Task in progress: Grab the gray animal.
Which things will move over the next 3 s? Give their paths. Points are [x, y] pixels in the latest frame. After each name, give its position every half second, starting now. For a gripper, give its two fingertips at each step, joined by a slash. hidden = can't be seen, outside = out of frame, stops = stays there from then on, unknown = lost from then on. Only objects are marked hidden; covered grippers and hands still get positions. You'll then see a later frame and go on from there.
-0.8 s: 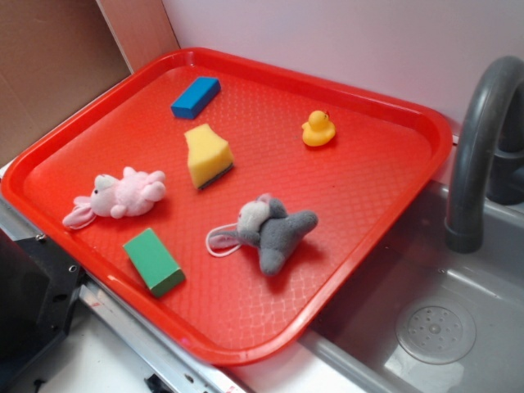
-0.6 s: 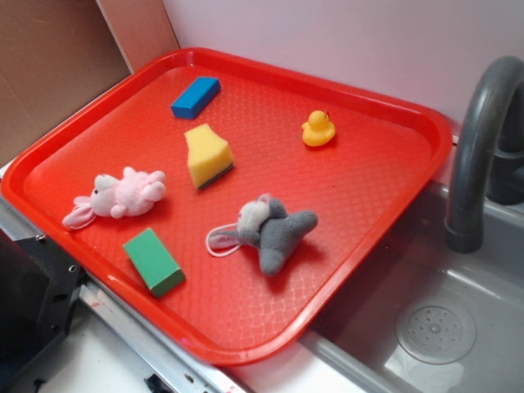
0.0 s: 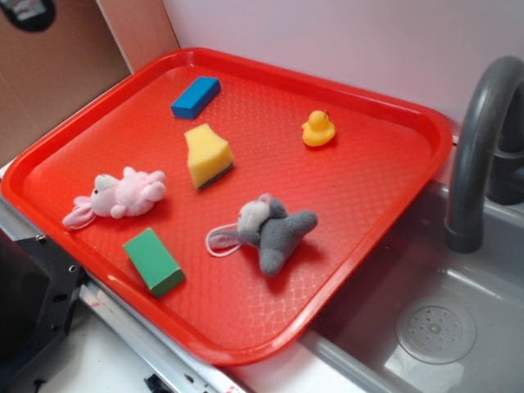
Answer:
gray plush bunny: [269, 233] [269, 233] [269, 233] [269, 233] [253, 205] [234, 170] [215, 136]
black robot gripper: [34, 29]/[23, 20] [171, 76]/[160, 60] [195, 154]/[201, 127] [219, 233]/[242, 195] [218, 231]/[240, 190] [211, 209]/[227, 167] [203, 187]/[215, 144]

